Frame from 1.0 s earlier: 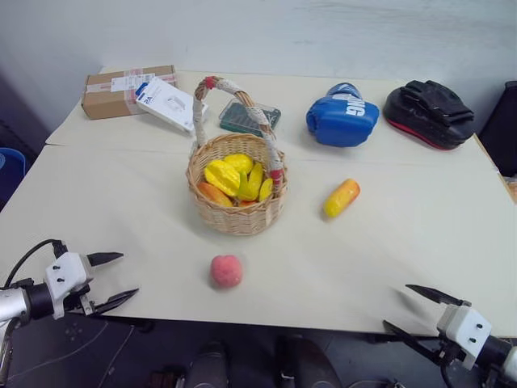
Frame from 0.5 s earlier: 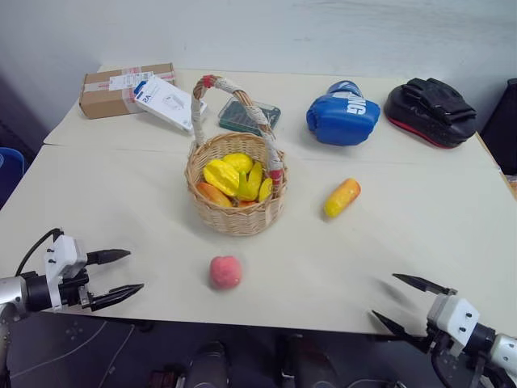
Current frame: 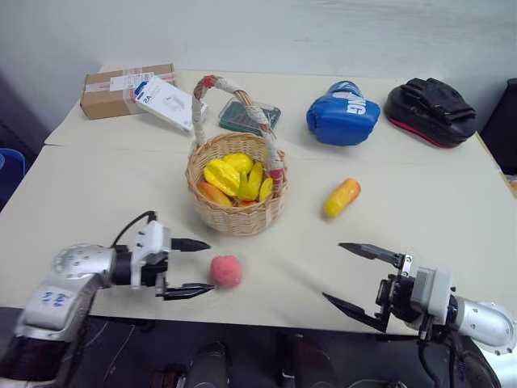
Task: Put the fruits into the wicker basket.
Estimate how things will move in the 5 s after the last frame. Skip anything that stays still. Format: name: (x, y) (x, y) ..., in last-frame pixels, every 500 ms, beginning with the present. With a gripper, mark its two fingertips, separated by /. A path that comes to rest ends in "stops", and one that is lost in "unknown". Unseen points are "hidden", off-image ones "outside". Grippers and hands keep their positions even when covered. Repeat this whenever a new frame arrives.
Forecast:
pink peach: (226, 271) (208, 209) (214, 157) (233, 184) (222, 185) (219, 184) stops
yellow-orange mango: (342, 197) (342, 197) (342, 197) (342, 197) (331, 193) (319, 192) (303, 192) (312, 190) (278, 148) (234, 139) (230, 161)
wicker basket: (237, 171) (239, 170) (237, 171) (237, 171) (225, 170) (221, 168) stops
left gripper: (211, 247)/(215, 286) (199, 188)/(216, 216) (209, 138)/(235, 154) (163, 158)/(179, 195) (153, 191)/(162, 230) (162, 188)/(172, 225) (162, 188)/(174, 226) (158, 186)/(171, 222) (155, 187)/(169, 221) (153, 188)/(170, 220) (158, 185)/(174, 219)
right gripper: (338, 244)/(322, 293) (350, 213)/(325, 253) (348, 193)/(318, 227) (393, 232)/(365, 251) (406, 192)/(373, 194) (355, 187)/(335, 182) (294, 200)/(292, 195) (316, 196)/(308, 206) (291, 151)/(282, 171) (263, 124)/(258, 153) (301, 111)/(288, 149)

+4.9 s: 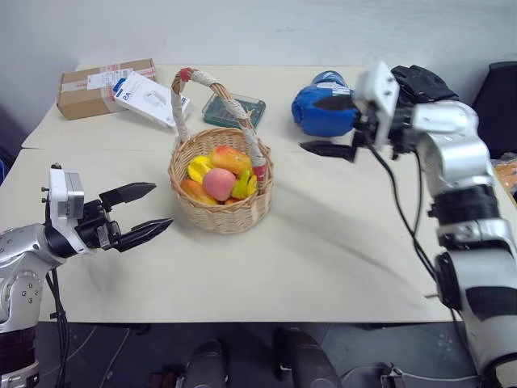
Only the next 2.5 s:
pink peach: (219, 183) (212, 185) (254, 176) (367, 154) (406, 159) (401, 160)
yellow-orange mango: (232, 161) (224, 161) (269, 154) (389, 135) (422, 148) (416, 150)
wicker basket: (221, 167) (214, 168) (258, 160) (378, 140) (416, 146) (412, 148)
left gripper: (157, 185)/(173, 219) (163, 186)/(178, 221) (169, 185)/(183, 220) (177, 184)/(190, 220) (190, 179)/(201, 217) (175, 207)/(185, 245)
right gripper: (313, 103)/(300, 145) (253, 139)/(243, 168) (280, 153)/(274, 166) (402, 137)/(395, 145) (454, 149)/(443, 154) (465, 188)/(438, 217)

